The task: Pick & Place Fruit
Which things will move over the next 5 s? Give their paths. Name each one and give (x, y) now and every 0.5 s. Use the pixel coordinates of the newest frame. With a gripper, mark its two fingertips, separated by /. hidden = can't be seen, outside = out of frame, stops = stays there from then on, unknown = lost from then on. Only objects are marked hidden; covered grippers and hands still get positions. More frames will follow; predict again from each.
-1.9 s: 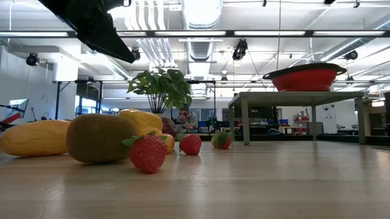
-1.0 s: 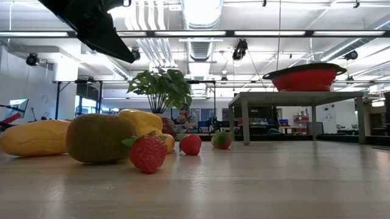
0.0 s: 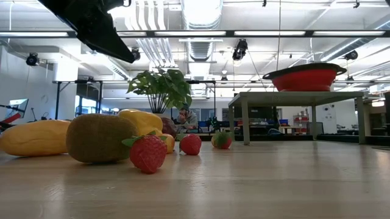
dark plum: hidden hidden hidden hidden hidden hidden hidden (356, 72) (307, 27) (282, 12) (280, 24)
robot's right gripper: outside outside outside outside outside outside outside (362, 89)/(346, 96) (290, 24)/(292, 39) (272, 9)/(278, 24) (268, 29)/(278, 35)

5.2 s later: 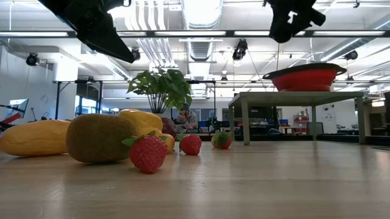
dark plum: (281, 32) (286, 47) (288, 64) hidden hidden hidden hidden hidden hidden hidden hidden
robot's right gripper: (270, 38)/(282, 42) (276, 54)/(289, 54) (280, 71)/(291, 69) (274, 76)/(287, 74) (274, 64)/(289, 63) (272, 50)/(283, 52) (278, 35)/(281, 37) (298, 20)/(298, 20) (316, 26)/(316, 26) (332, 34)/(332, 34) (321, 23)/(321, 23)

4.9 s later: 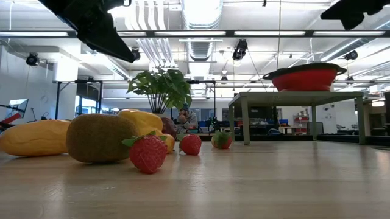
robot's left gripper: (132, 60)/(132, 58) (133, 60)/(132, 58) (121, 69)/(118, 66) (81, 62)/(74, 51) outside outside outside outside outside outside outside
robot's right gripper: (321, 19)/(321, 19) (320, 31)/(320, 31) (323, 38)/(323, 38) stops

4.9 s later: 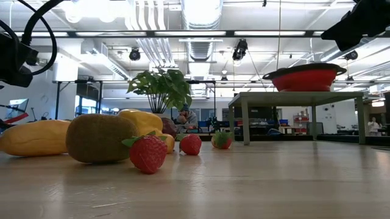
red strawberry: hidden hidden hidden (91, 14) (141, 1) (171, 1) hidden hidden hidden hidden (235, 1)
robot's left gripper: outside outside outside (97, 6)/outside outside outside outside outside outside outside outside
robot's right gripper: (322, 38)/(322, 38) (322, 38)/(322, 38) (322, 38)/(322, 38) (316, 24)/(316, 24) outside outside outside outside outside outside outside

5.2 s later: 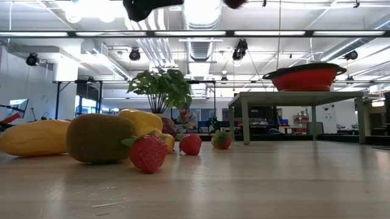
red strawberry: (235, 1) (277, 11) (288, 41) (295, 58) hidden hidden hidden hidden hidden hidden hidden
yellow pepper-shaped fruit: (138, 128) (138, 128) (138, 128) (138, 128) (138, 128) (138, 128) (138, 128) (138, 128) (138, 128) (136, 128) (127, 129)
robot's left gripper: (181, 4)/outside (177, 22)/(184, 1) (177, 22)/(184, 2) (173, 31)/(180, 13) (173, 33)/(179, 15) (173, 32)/(179, 15) (173, 32)/(179, 17) (162, 49)/(166, 39) (172, 96)/(166, 99) (169, 118)/(159, 125) (166, 135)/(157, 144)
robot's right gripper: outside (271, 13)/(275, 15) (280, 46)/(288, 46) (293, 66)/(302, 64) (293, 76)/(302, 73) (291, 71)/(303, 68) (270, 44)/(277, 48) (263, 37)/(265, 44) (267, 51)/(268, 58) stops

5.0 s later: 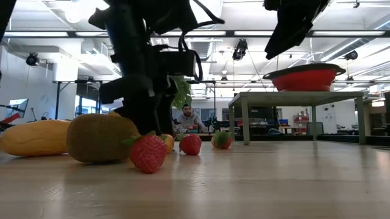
small orange fruit: (163, 144) (162, 144) (160, 144) (180, 92) (210, 31) hidden hidden hidden hidden hidden (269, 15)
robot's left gripper: (166, 135)/(157, 144) (166, 142)/(159, 152) (165, 145)/(161, 150) (178, 99)/(179, 97) (233, 7)/outside outside outside outside outside outside outside
robot's right gripper: (267, 52)/(268, 59) (267, 53)/(267, 59) (270, 59)/(270, 64) (271, 8)/(261, 19) outside outside outside outside outside outside (260, 14)/(261, 13)

